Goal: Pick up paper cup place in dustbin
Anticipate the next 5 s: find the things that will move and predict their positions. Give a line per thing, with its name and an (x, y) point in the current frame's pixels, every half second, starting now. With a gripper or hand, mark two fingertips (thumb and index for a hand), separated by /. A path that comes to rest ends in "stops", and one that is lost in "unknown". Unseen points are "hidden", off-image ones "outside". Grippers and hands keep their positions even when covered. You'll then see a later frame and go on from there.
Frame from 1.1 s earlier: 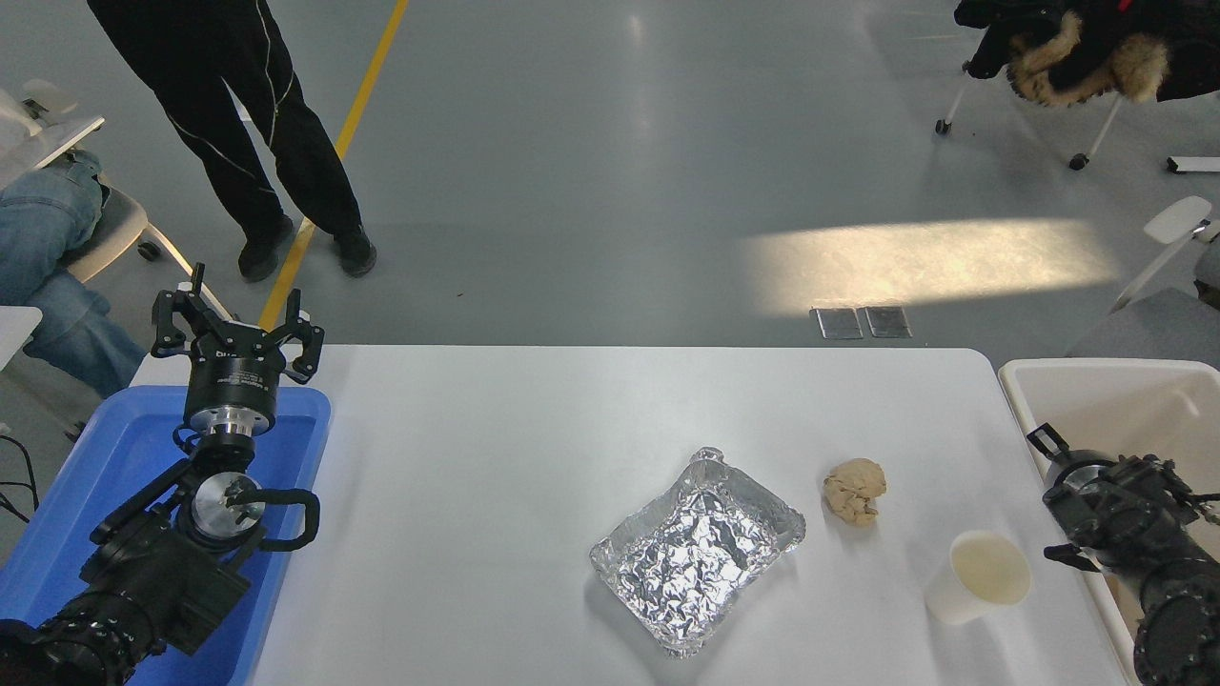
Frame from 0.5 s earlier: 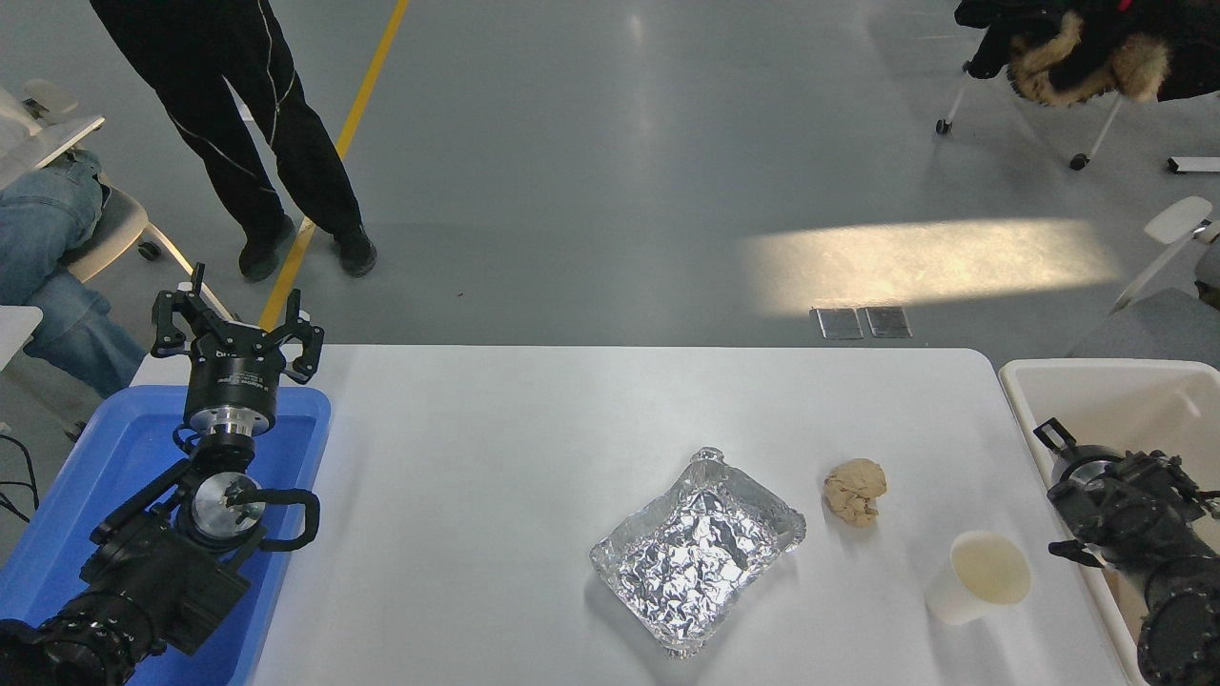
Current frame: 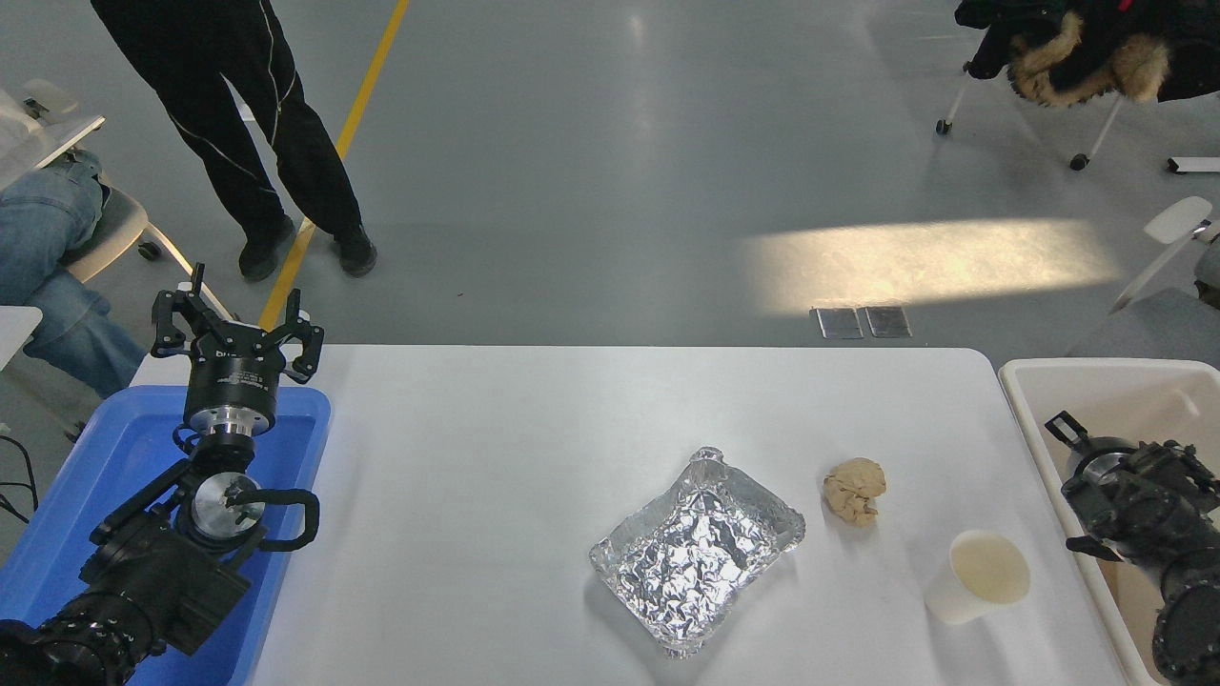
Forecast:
white paper cup: (978, 577) (978, 577) (978, 577) (978, 577) (978, 577) (978, 577) (978, 577) (978, 577) (979, 577) (981, 571) (983, 533)
robot's right gripper: (1063, 423)/(1117, 475) (1056, 371)/(1113, 427) (954, 321)/(1033, 359) (847, 327)/(954, 347) (810, 335)/(930, 343) (931, 391)/(1041, 408) (988, 511)/(1087, 542) (1002, 566)/(1097, 605) (1017, 590)/(1069, 614) (1024, 601)/(1024, 601) (1009, 567)/(1009, 567)

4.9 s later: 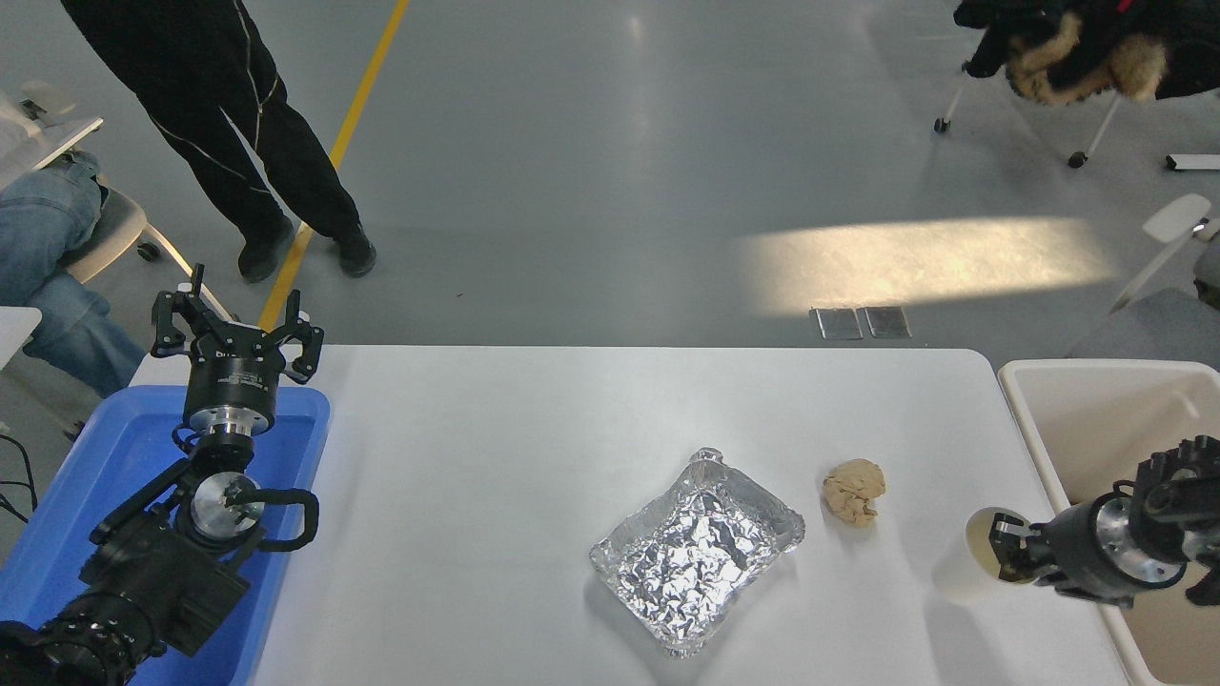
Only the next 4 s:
white paper cup: (980, 553) (996, 442) (1007, 324) (1026, 340) (1081, 373) (1173, 440) (1157, 507) hidden hidden
seated person's hand: outside outside outside (36, 137)/(64, 144) (6, 124)/(29, 130) (6, 139)/(27, 147) (2, 139)/(15, 139) outside outside
robot's right gripper: (1010, 577)/(1010, 577) (1033, 466)/(1033, 466) (1037, 318)/(1037, 318) (1065, 369)/(1065, 369) (1117, 399)/(1117, 399) (1206, 465)/(1206, 465) (1178, 479)/outside (1158, 440)/outside (1037, 364)/(1133, 409)

